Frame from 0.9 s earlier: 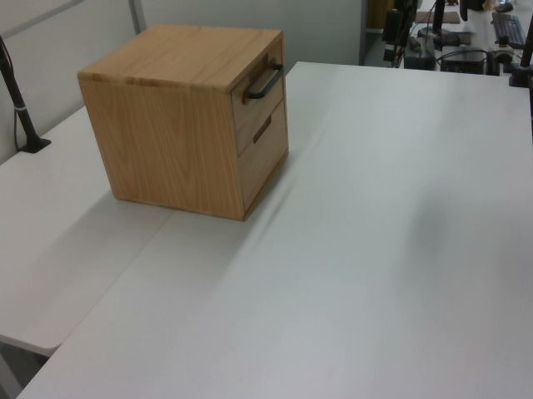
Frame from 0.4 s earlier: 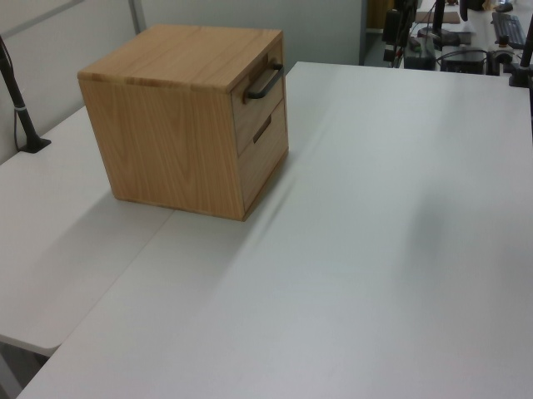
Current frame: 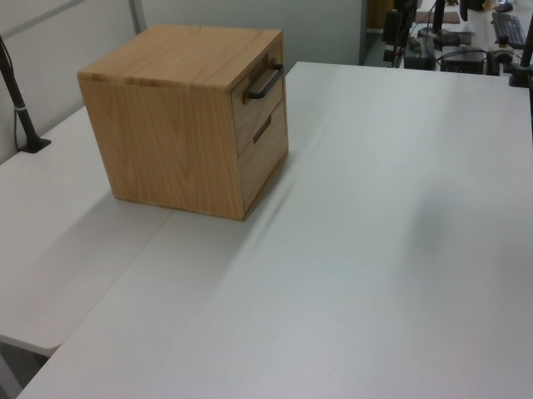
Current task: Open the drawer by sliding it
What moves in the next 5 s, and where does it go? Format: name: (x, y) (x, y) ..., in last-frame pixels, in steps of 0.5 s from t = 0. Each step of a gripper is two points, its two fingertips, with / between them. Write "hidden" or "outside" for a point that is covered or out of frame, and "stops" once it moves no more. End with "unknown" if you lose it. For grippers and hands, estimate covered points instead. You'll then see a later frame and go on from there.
wooden drawer with black handle: (210, 94) (210, 94) (210, 94) (210, 94) (210, 94) (210, 94) (215, 94) (233, 96) (261, 98) (287, 100) (301, 101)
gripper: (401, 48)/(389, 62) (400, 54)/(385, 68) (366, 57)/(330, 54) (318, 67)/(300, 58) (292, 82)/(277, 73) (281, 86)/(270, 78) (278, 83)/(272, 79) (306, 85)/(300, 82) (336, 86)/(330, 84) (362, 84)/(355, 84) (377, 86)/(370, 86)

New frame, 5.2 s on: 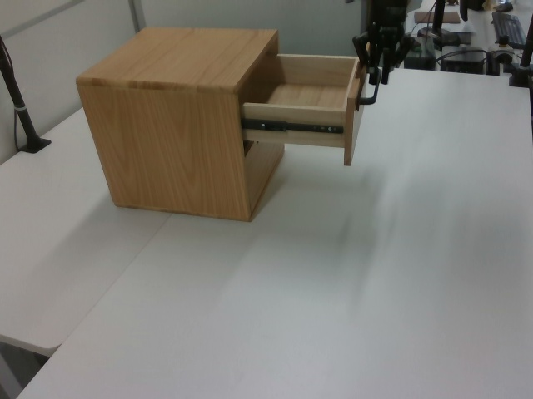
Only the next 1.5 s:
gripper: (384, 86)/(373, 86) (403, 71)/(369, 74) (413, 50)/(383, 54) (412, 43)/(394, 56)

